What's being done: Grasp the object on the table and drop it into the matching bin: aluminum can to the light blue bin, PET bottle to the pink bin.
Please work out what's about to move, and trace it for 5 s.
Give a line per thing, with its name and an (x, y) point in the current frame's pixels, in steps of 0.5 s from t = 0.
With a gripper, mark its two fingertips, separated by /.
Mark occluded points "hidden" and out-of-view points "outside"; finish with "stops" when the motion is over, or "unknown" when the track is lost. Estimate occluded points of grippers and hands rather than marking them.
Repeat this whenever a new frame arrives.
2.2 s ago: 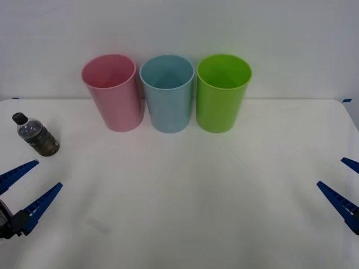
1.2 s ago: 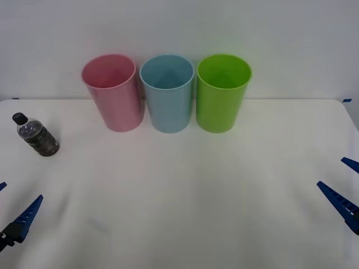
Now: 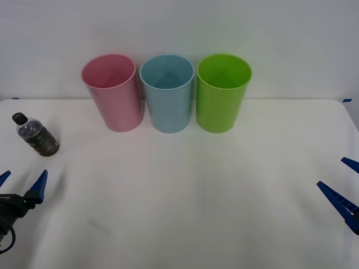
dark PET bottle with black cap: (38, 136) (38, 136) (38, 136) (38, 136) (38, 136) (38, 136) (37, 136) (37, 136) (35, 135) (28, 131) (20, 114)
robot's left gripper: (44, 173)/(10, 174) (48, 162)/(16, 164) (51, 151)/(19, 153) (53, 141)/(21, 144) (52, 135)/(20, 138) (53, 132)/(20, 136) (52, 132)/(26, 135) (44, 133)/(38, 134) (42, 133)/(36, 133) (35, 130)/(28, 130) (26, 111)/(20, 112)

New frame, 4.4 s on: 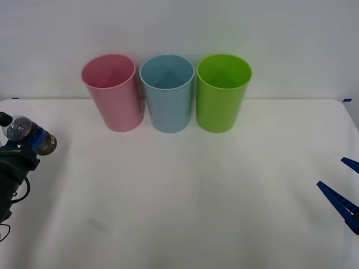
dark PET bottle with black cap: (29, 134) (21, 120) (16, 86) (22, 58) (50, 48) (78, 38) (96, 53) (105, 90) hidden hidden hidden
robot's left gripper: (36, 131)/(30, 131) (27, 116)/(21, 117) (14, 82)/(8, 83) (25, 47)/(18, 48) (76, 40)/(69, 39) (97, 33)/(91, 32) (99, 33)/(91, 32) (111, 36)/(80, 31) (107, 43)/(77, 39) (87, 55)/(57, 51) (62, 86)/(34, 79)

